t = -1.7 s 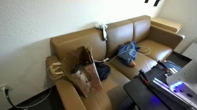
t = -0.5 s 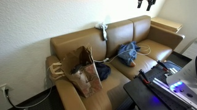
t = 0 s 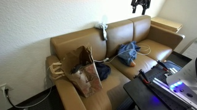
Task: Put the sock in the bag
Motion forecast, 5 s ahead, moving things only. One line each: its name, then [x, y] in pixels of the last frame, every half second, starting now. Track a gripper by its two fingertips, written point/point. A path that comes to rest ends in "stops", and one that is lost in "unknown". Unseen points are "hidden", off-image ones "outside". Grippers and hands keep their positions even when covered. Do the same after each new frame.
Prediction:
gripper: [142, 15]/[134, 13] [144, 8]/[135, 5] [158, 2]/outside [152, 7]/[142, 3] [138, 25]/[127, 27] [144, 12]/[133, 10] [144, 12]/[133, 10] [131, 25]/[121, 27] [130, 19]/[118, 23] [125, 12]/[114, 15] [121, 13]/[112, 12]

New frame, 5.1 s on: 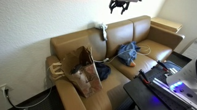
white sock: [102, 30] [102, 30] [102, 30] [102, 30] [102, 30] [102, 30] [103, 30] [103, 32] [100, 30] [97, 29] [94, 30]
gripper: [121, 13]/[111, 13] [116, 20]/[106, 19] [112, 23]/[104, 23] [107, 22]/[99, 21] [108, 24]/[100, 25] [107, 26]/[99, 27] [105, 27]/[100, 27] [102, 28]/[101, 28] [100, 28]/[99, 28] [95, 22]/[94, 21] [92, 24]/[91, 24]

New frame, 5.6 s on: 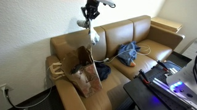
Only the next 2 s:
white sock: [91, 31] [68, 33] [74, 53] [83, 59] [84, 65]
gripper: [88, 24]/[87, 24] [65, 21]/[64, 21] [73, 47]/[71, 47] [86, 54]/[83, 55] [87, 47]/[79, 49]

